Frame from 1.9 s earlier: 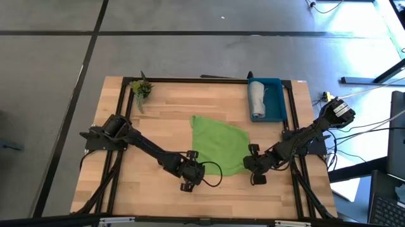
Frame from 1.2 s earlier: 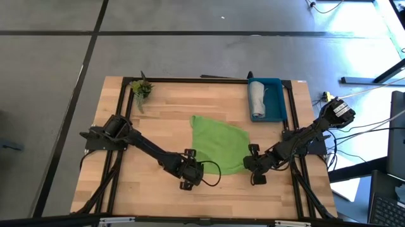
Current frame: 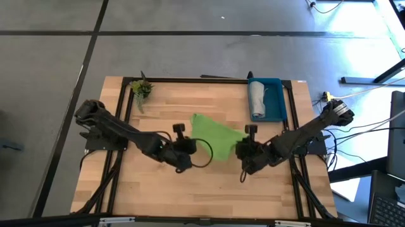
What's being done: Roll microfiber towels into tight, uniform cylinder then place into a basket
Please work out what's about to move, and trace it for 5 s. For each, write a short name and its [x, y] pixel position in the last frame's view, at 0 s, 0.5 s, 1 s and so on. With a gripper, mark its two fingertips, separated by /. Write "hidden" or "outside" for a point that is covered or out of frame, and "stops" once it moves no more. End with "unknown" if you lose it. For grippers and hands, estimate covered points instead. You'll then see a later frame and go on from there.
green microfiber towel: [216, 139] [214, 126] [207, 97] [202, 89] [202, 96] [203, 106] [204, 101] [204, 84] [202, 106] [201, 118] [202, 124]
robot's left gripper: [196, 141]/[196, 141] [188, 109]/[188, 109] [183, 74]/[183, 74] [187, 74]/[187, 74] [190, 114]/[190, 114] [187, 108]/[187, 108] [182, 75]/[182, 75] [187, 76]/[187, 76] [181, 119]/[181, 119] [179, 149]/[179, 149] [178, 154]/[178, 154]
robot's right gripper: [237, 142]/[237, 142] [231, 108]/[232, 107] [229, 72]/[229, 72] [227, 69]/[227, 69] [229, 105]/[229, 105] [227, 101]/[227, 101] [225, 70]/[225, 70] [228, 74]/[228, 74] [230, 115]/[230, 115] [232, 140]/[232, 140] [231, 149]/[231, 149]

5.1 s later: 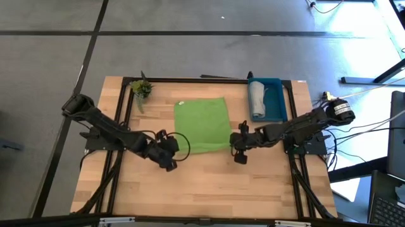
green microfiber towel: [202, 125] [201, 123] [201, 117] [202, 115] [202, 115] [202, 115] [202, 115] [204, 117] [202, 123] stops
robot's left gripper: [179, 150]/[179, 150] [181, 131]/[181, 131] [179, 117]/[179, 117] [178, 113]/[178, 113] [179, 110]/[179, 110] [176, 107]/[179, 109] [184, 115]/[186, 118] [185, 122]/[187, 125] [189, 138]/[190, 141] [191, 135]/[192, 138] [182, 130]/[183, 134]
robot's right gripper: [230, 145]/[230, 145] [226, 128]/[226, 127] [224, 111]/[224, 111] [226, 105]/[226, 105] [225, 105]/[226, 103] [223, 107]/[227, 101] [220, 125]/[221, 119] [224, 125]/[226, 118] [223, 121]/[225, 115] [222, 117]/[225, 111] [217, 137]/[217, 130]

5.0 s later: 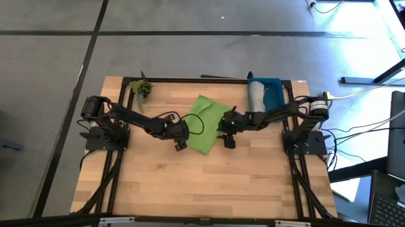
green microfiber towel: [205, 124] [201, 127] [200, 127] [200, 127] [200, 127] [198, 124] [197, 117] [197, 113] stops
robot's left gripper: [182, 130]/[183, 134] [186, 144]/[187, 147] [189, 142]/[190, 145] [189, 141]/[190, 144] [189, 141]/[190, 145] [189, 141]/[190, 145] [189, 143]/[190, 147] [189, 143]/[190, 147] [189, 143]/[190, 147] [189, 143]/[190, 147] [190, 127]/[192, 130]
robot's right gripper: [217, 137]/[217, 130] [217, 131]/[217, 124] [219, 136]/[217, 129] [218, 154]/[215, 146] [217, 152]/[215, 146] [212, 144]/[212, 143] [204, 125]/[204, 124] [210, 111]/[210, 111] [212, 107]/[212, 106] [210, 108]/[212, 104] [215, 115]/[218, 108]

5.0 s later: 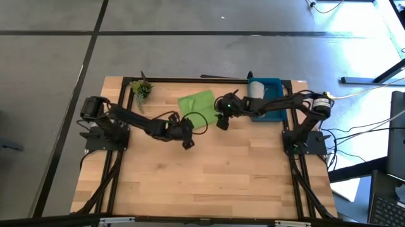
green microfiber towel: [199, 110] [198, 120] [196, 129] [197, 131] [198, 132] [199, 132] [199, 132] [199, 132] [198, 130] stops
robot's left gripper: [190, 127]/[192, 130] [191, 132]/[192, 135] [183, 149]/[184, 152] [184, 150]/[184, 154] [181, 137]/[182, 140] stops
robot's right gripper: [215, 115]/[218, 108] [218, 123]/[220, 117] [218, 142]/[219, 135] [216, 144]/[217, 137] [215, 137]/[216, 130] [214, 133]/[214, 126] [213, 134]/[213, 128] [212, 131]/[212, 130] [210, 123]/[210, 123] [209, 119]/[209, 119] [209, 120]/[210, 116]

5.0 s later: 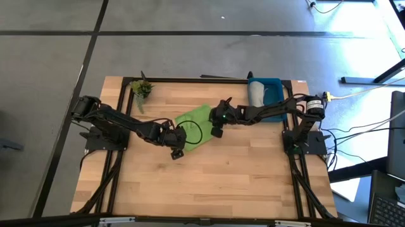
robot's left gripper: [180, 138]/[182, 141] [181, 138]/[182, 141] [181, 138]/[182, 142] [181, 138]/[182, 142] [181, 141]/[182, 144] [181, 141]/[182, 144] [182, 141]/[183, 145] [182, 141]/[183, 145] [181, 146]/[182, 150] stops
robot's right gripper: [209, 120]/[210, 116] [212, 128]/[212, 121] [214, 136]/[214, 130] [210, 145]/[211, 140] [210, 145]/[209, 138] [216, 148]/[214, 141] [216, 146]/[215, 141] [215, 144]/[215, 144] [211, 147]/[211, 146] [210, 136]/[210, 136] [210, 135]/[210, 134]

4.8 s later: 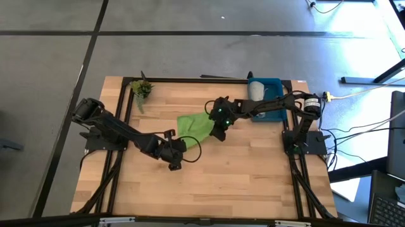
robot's left gripper: [183, 147]/[183, 151] [184, 146]/[185, 149] [185, 144]/[186, 148] [185, 145]/[186, 149] [184, 147]/[185, 150] [184, 148]/[184, 148] [185, 143]/[185, 143] [187, 132]/[187, 132] [185, 129]/[185, 129] [184, 133]/[184, 133] [184, 136]/[184, 136]

